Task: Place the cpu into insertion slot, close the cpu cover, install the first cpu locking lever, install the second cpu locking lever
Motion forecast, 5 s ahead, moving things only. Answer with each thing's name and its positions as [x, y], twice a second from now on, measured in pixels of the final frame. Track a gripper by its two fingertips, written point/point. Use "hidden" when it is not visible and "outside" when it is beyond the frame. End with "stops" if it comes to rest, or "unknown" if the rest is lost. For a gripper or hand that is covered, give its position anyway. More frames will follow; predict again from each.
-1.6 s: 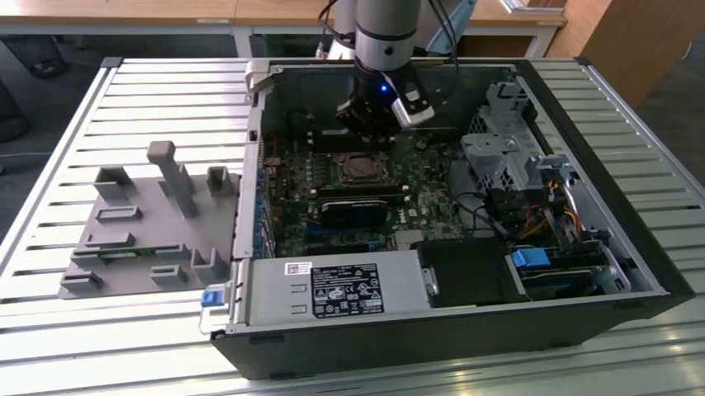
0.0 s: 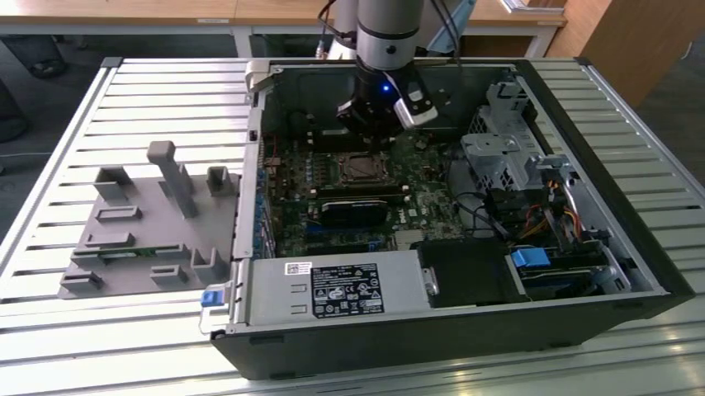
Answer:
gripper: [378, 166]/[377, 166] [378, 160]/[378, 160] [379, 159]/[378, 159] [380, 164]/[380, 164] [382, 172]/[382, 172] [384, 178]/[383, 178] [383, 175]/[382, 175] [383, 179]/[383, 179] [384, 182]/[384, 182] stops

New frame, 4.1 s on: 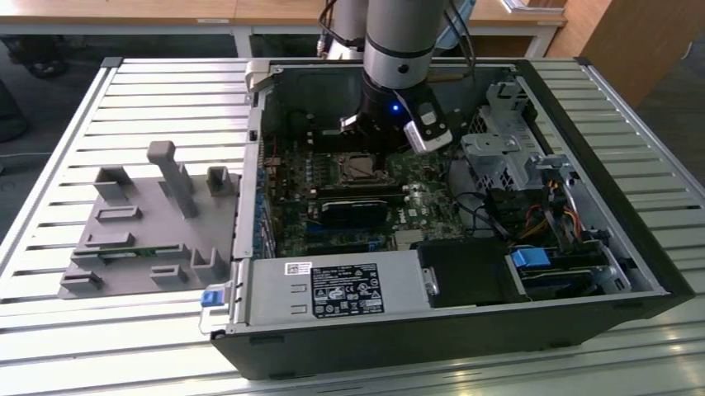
metal CPU locking lever: [381, 172] [380, 173] [378, 173] [375, 175] [372, 176] [371, 177] [369, 177] [368, 178] [366, 180] stops
gripper: [384, 183]/[384, 183] [384, 185]/[383, 185] [380, 187]/[379, 187] [377, 189]/[377, 189] [370, 190]/[370, 190] [369, 193]/[368, 193] [367, 194]/[367, 194] [364, 196]/[363, 196] [358, 197]/[358, 197] stops

